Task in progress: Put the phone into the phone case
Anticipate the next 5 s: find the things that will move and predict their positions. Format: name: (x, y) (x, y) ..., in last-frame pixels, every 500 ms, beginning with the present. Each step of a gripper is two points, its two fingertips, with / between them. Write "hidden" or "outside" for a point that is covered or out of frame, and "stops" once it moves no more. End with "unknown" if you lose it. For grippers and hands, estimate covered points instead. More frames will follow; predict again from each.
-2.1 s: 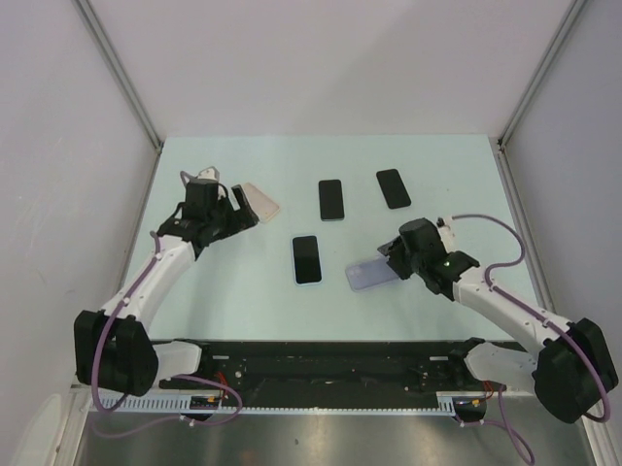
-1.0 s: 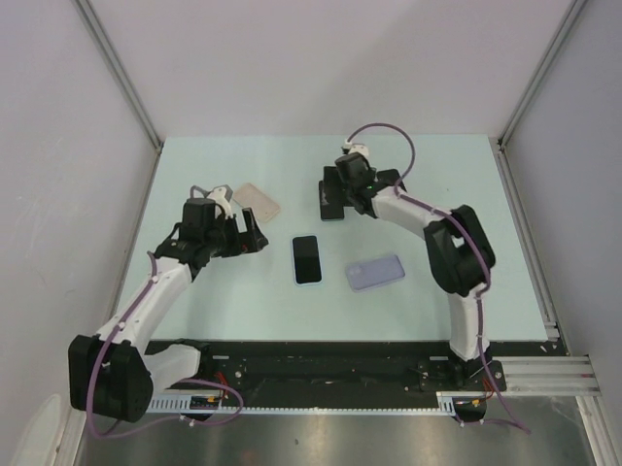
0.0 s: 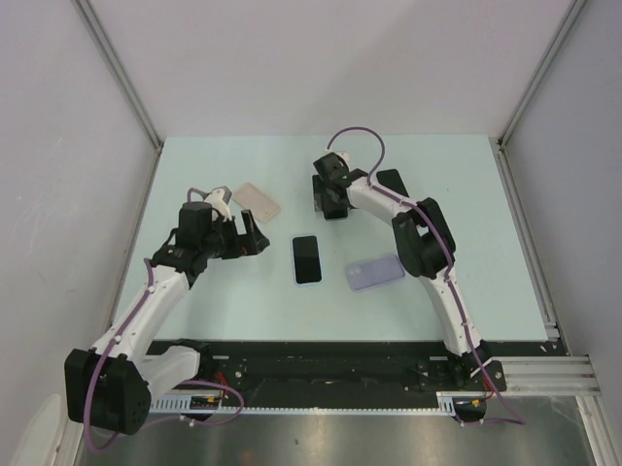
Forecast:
black phone: (333, 199) (361, 212) (383, 230) (400, 252) (409, 259) (416, 260) (405, 262) (395, 268) (375, 270) (369, 279) (368, 280)
lilac phone case: (375, 273) (375, 273) (375, 277) (374, 284) (378, 285) (383, 285) (373, 276) (369, 281) stops
robot's left gripper: (239, 245)/(267, 241) (257, 255)/(282, 252) (306, 270)/(331, 268) (337, 279)/(359, 278) (339, 285)/(358, 286) (354, 277)/(354, 277) (350, 257)/(350, 257) (345, 244)/(357, 264) (305, 192)/(335, 204) (290, 207)/(319, 213) (288, 210)/(317, 215)
robot's right gripper: (324, 209)/(350, 207) (344, 218)/(366, 216) (378, 241)/(401, 240) (392, 261)/(416, 263) (399, 268)/(422, 272) (405, 266)/(429, 271) (394, 269)/(418, 272) (385, 277)/(408, 277) (369, 280)/(392, 275) (363, 292)/(386, 283) (362, 292)/(386, 283)

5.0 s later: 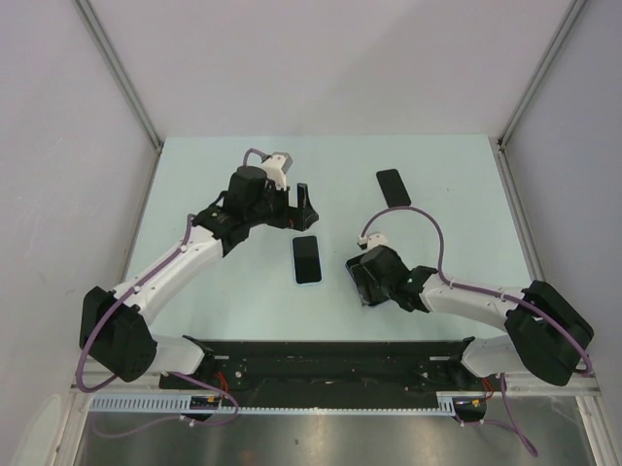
robot's left gripper: (288, 210)/(317, 216) (287, 216)/(315, 222) (288, 227)/(314, 231) (303, 242)/(327, 248) (323, 264)/(342, 269) (331, 271)/(348, 274) (340, 273)/(353, 276) (345, 280)/(349, 280) (348, 283)/(351, 283) stops
robot's right gripper: (362, 292)/(386, 283) (368, 281)/(393, 274) (367, 283)/(385, 279) (355, 286)/(370, 286) (364, 272)/(386, 274) (364, 282)/(384, 284) (361, 284)/(379, 286) (356, 280)/(373, 283) (362, 280)/(373, 287) (364, 279)/(371, 285) (369, 284)/(369, 284)

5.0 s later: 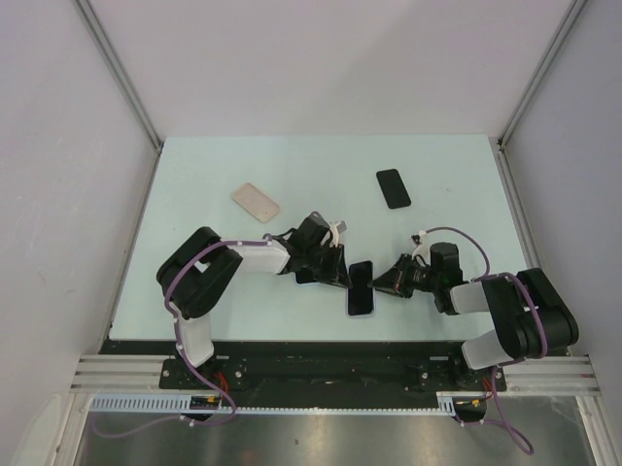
black phone: (361, 288) (361, 288) (362, 270) (360, 258) (359, 255) (354, 245) (353, 246) (350, 262) (350, 273) (349, 273) (348, 265)
lilac phone case: (361, 288) (361, 288) (362, 271) (360, 258) (359, 255) (354, 245) (353, 246) (350, 262) (350, 273) (349, 273) (348, 265)
robot's left gripper: (348, 286)/(352, 286) (348, 286)/(352, 286) (338, 265)/(356, 270) (345, 267)/(358, 274) (354, 269)/(355, 269) (351, 258)/(351, 259) (348, 259)/(349, 259) (346, 274)/(346, 275) (346, 288)/(346, 288) (344, 290)/(345, 290) (344, 278)/(345, 278)
robot's right gripper: (369, 284)/(369, 284) (370, 285)/(370, 285) (372, 270)/(373, 270) (371, 255)/(371, 255) (367, 258)/(367, 260) (358, 277)/(358, 277) (360, 274)/(361, 274) (365, 256)/(367, 259) (363, 247)/(363, 248) (360, 251)/(362, 252) (351, 273)/(351, 273)

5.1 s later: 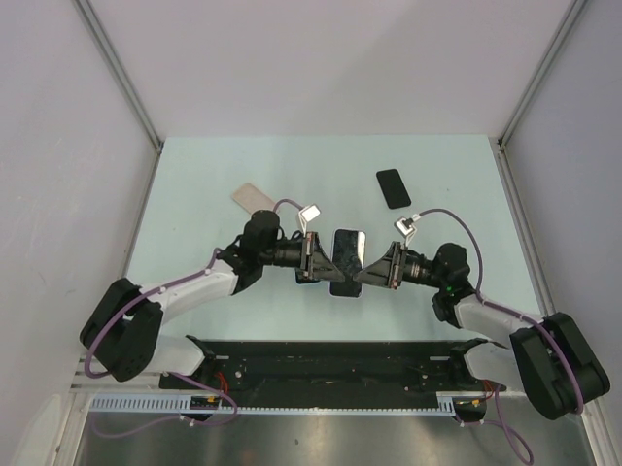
black phone: (347, 263) (356, 257) (353, 252) (345, 256) stops
lilac phone case: (347, 263) (356, 257) (353, 252) (345, 256) stops
beige phone case: (256, 202) (256, 202) (256, 202) (256, 202) (256, 202) (256, 202) (256, 202) (255, 203) (252, 209) (246, 223) (245, 223)
robot's left gripper: (343, 276)/(344, 276) (327, 267)/(344, 270) (277, 250)/(306, 255) (260, 247)/(292, 250) (243, 247)/(276, 243) (232, 199)/(262, 192) (249, 185)/(267, 184) (242, 202)/(258, 200) (241, 218)/(258, 215) (238, 224)/(262, 219) (229, 211)/(254, 212)
robot's right gripper: (352, 276)/(352, 276) (360, 269)/(360, 270) (357, 260)/(357, 260) (350, 266)/(350, 266) (356, 257)/(370, 264) (363, 250)/(388, 250) (374, 254)/(398, 253) (381, 257)/(406, 256) (382, 257)/(407, 256) (385, 254)/(411, 256) (390, 250)/(416, 255)

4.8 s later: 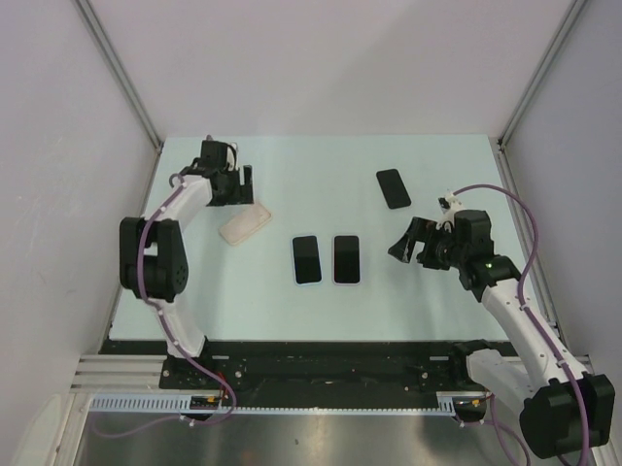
beige phone case: (245, 223) (245, 223) (251, 240) (258, 258) (260, 265) stops
black phone: (394, 188) (394, 188) (394, 188) (394, 188) (394, 188) (394, 188) (394, 188) (392, 188) (385, 192) (392, 211) (399, 230)
robot's left gripper: (225, 204)/(251, 202) (233, 217)/(252, 218) (241, 230)/(241, 230) (246, 259)/(246, 259) (236, 266)/(265, 261) (239, 252)/(268, 250) stops
robot's right gripper: (390, 251)/(416, 255) (392, 250)/(418, 255) (391, 250)/(417, 256) (390, 232)/(414, 240) (399, 208)/(426, 217) (396, 188)/(421, 197) (391, 172)/(410, 185) (377, 159)/(395, 170) (359, 171)/(378, 177) (353, 197)/(374, 198) (358, 225)/(379, 225)

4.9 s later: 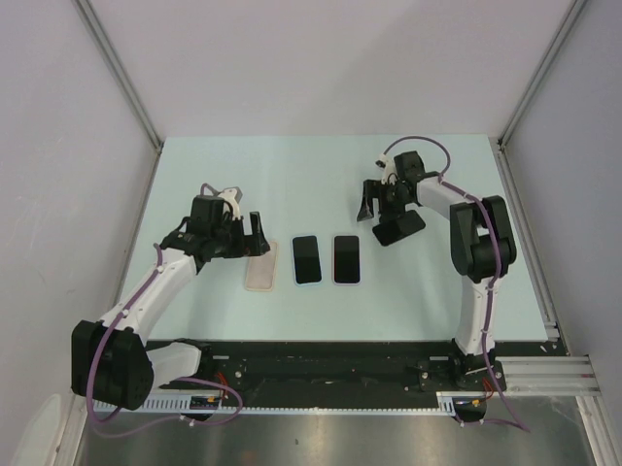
beige phone case: (260, 266) (260, 266) (260, 266) (260, 266) (260, 266) (262, 266) (266, 269) (271, 272) stops
black phone: (398, 228) (405, 237) (408, 240) (408, 240) (407, 239) (403, 239) (387, 241) (372, 243) (318, 248) (296, 258) (276, 267)
robot's left gripper: (239, 249)/(268, 247) (238, 251)/(268, 248) (239, 257)/(268, 252) (243, 264)/(270, 259) (243, 268)/(268, 263) (240, 272)/(263, 268) (249, 274)/(256, 273) (251, 287)/(270, 280) (238, 252)/(239, 252) (254, 279)/(254, 279) (259, 288)/(259, 288)
robot's right gripper: (359, 220)/(379, 221) (369, 250)/(394, 250) (385, 236)/(416, 236) (395, 237)/(424, 240) (394, 240)/(422, 242) (396, 240)/(420, 241) (388, 244)/(411, 245) (360, 245)/(384, 243) (299, 251)/(321, 251) (269, 268)/(291, 269) (267, 269)/(288, 269)

